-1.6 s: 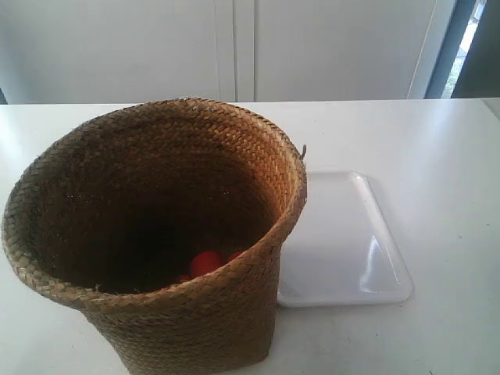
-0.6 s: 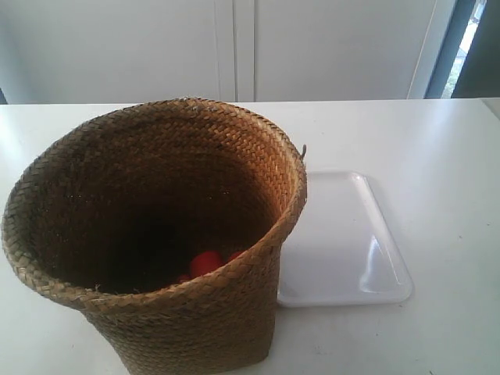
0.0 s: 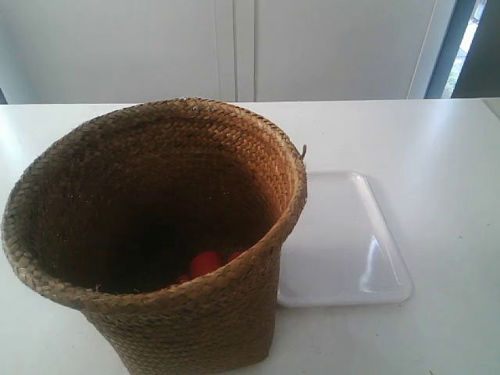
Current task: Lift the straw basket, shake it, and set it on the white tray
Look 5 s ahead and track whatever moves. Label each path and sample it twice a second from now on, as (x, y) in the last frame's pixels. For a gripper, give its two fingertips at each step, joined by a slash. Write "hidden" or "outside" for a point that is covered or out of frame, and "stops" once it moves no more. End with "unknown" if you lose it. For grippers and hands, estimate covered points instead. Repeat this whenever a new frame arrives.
straw basket: (159, 233) (159, 233) (159, 233) (159, 233) (159, 233) (159, 233) (159, 233) (159, 233) (161, 232) (173, 202) (183, 162)
robot's left gripper: outside outside outside outside/(30, 110) outside/(49, 125) (9, 157)/(75, 144) (23, 167)/(87, 153) (41, 190)/(106, 188) (61, 198)/(119, 193) (103, 129)/(116, 128) (106, 126)/(120, 126)
robot's right gripper: outside (479, 5)/(479, 5) (363, 75)/(363, 75) (326, 139)/(334, 138) (274, 145)/(331, 148) (261, 165)/(318, 176) (241, 192)/(293, 196) (245, 201)/(296, 203) (240, 187)/(284, 188) (260, 132)/(267, 132) (253, 143)/(261, 140)

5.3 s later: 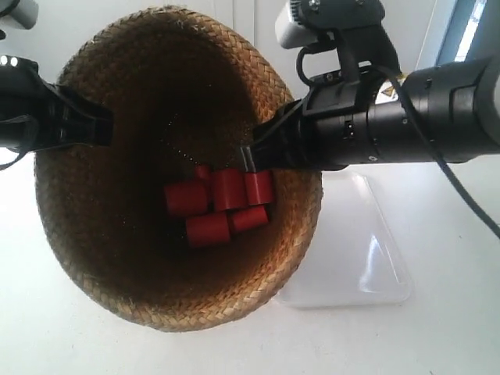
straw basket: (178, 169) (166, 148) (166, 176) (184, 156) (188, 193) (185, 160) (169, 196) (170, 183) (167, 155) (172, 164) (172, 139)
robot's left gripper: (102, 109)/(116, 109) (86, 86)/(101, 88) (72, 120)/(87, 122) (65, 83)/(81, 85) (58, 55)/(74, 57) (62, 73)/(78, 75) (81, 108)/(96, 111) (80, 123)/(95, 126) (34, 51)/(50, 52) (81, 90)/(97, 94) (61, 43)/(77, 45)
robot's right gripper: (252, 141)/(260, 138) (251, 118)/(259, 115) (294, 169)/(302, 166) (303, 114)/(313, 111) (302, 95)/(312, 91) (297, 90)/(307, 87) (297, 126)/(307, 123) (274, 123)/(284, 120) (268, 69)/(279, 66) (282, 107)/(291, 103) (284, 70)/(294, 66)

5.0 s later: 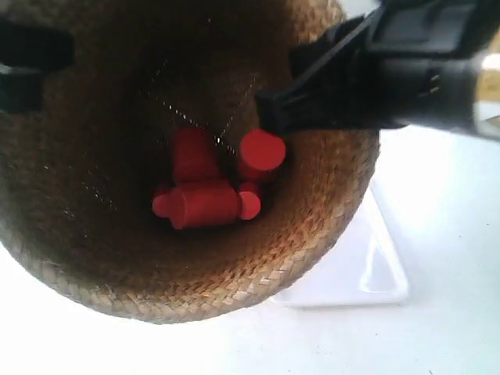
straw basket: (172, 139) (173, 177) (175, 170) (178, 162) (172, 186) (162, 179) (176, 154) (171, 153) (162, 173) (161, 186) (163, 191)
robot's left gripper: (61, 43)/(77, 45) (88, 91)/(103, 94) (66, 59)/(82, 63) (83, 40)/(99, 45) (101, 81)/(116, 85) (98, 111)/(113, 114) (76, 51)/(92, 54) (87, 70)/(103, 72) (55, 62)/(72, 65) (74, 73)/(91, 76) (70, 51)/(87, 55)
robot's right gripper: (284, 70)/(294, 66) (280, 121)/(289, 118) (253, 87)/(263, 84) (264, 77)/(274, 73) (281, 108)/(290, 104) (263, 137)/(273, 134) (257, 86)/(268, 82) (269, 102)/(279, 98) (249, 88)/(259, 84) (249, 109)/(259, 105) (264, 83)/(274, 78)

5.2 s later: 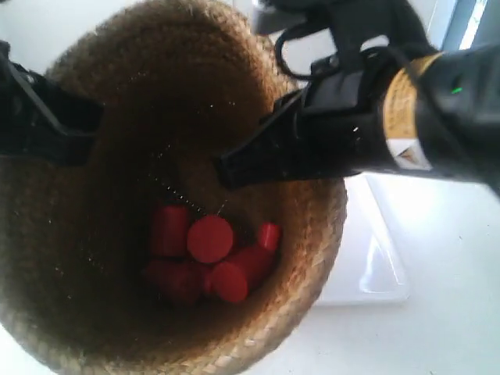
straw basket: (163, 193) (168, 180) (171, 168) (171, 163) (183, 158) (244, 154) (306, 149) (343, 150) (342, 159) (337, 160) (334, 160)
robot's left gripper: (91, 105)/(107, 109) (80, 73)/(96, 75) (80, 69)/(97, 72) (93, 65)/(110, 70) (91, 60)/(109, 61) (204, 73)/(220, 71) (234, 74)/(248, 73) (254, 102)/(267, 101) (259, 103)/(272, 103) (230, 100)/(300, 104) (220, 61)/(277, 72)
robot's right gripper: (263, 129)/(272, 125) (271, 113)/(280, 110) (273, 108)/(283, 104) (278, 78)/(288, 74) (278, 95)/(288, 92) (391, 76)/(399, 74) (414, 91)/(421, 91) (411, 123)/(419, 122) (414, 130)/(421, 129) (379, 130)/(457, 122) (406, 73)/(488, 63)

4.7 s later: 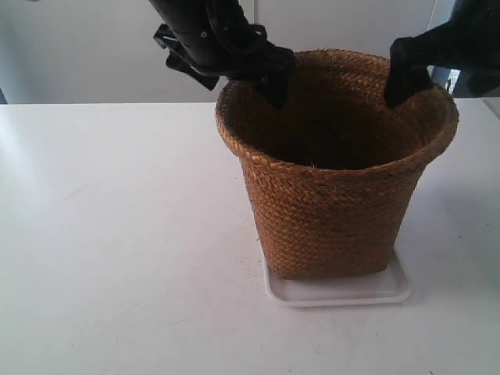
robot's left gripper: (221, 82)/(293, 91) (232, 79)/(239, 81) (217, 4)/(221, 5) (147, 17)/(151, 19) (59, 68)/(63, 70) (15, 66)/(19, 67) outside outside outside outside outside
robot's right gripper: (388, 103)/(469, 92) (447, 63)/(467, 60) (461, 41)/(462, 41) (472, 83)/(472, 82) (492, 105)/(492, 105) stops

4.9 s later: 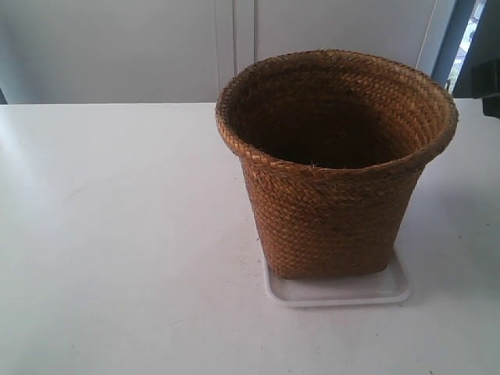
robot's right gripper: (491, 105)/(491, 105) (491, 105)/(491, 105) outside outside outside outside outside stops

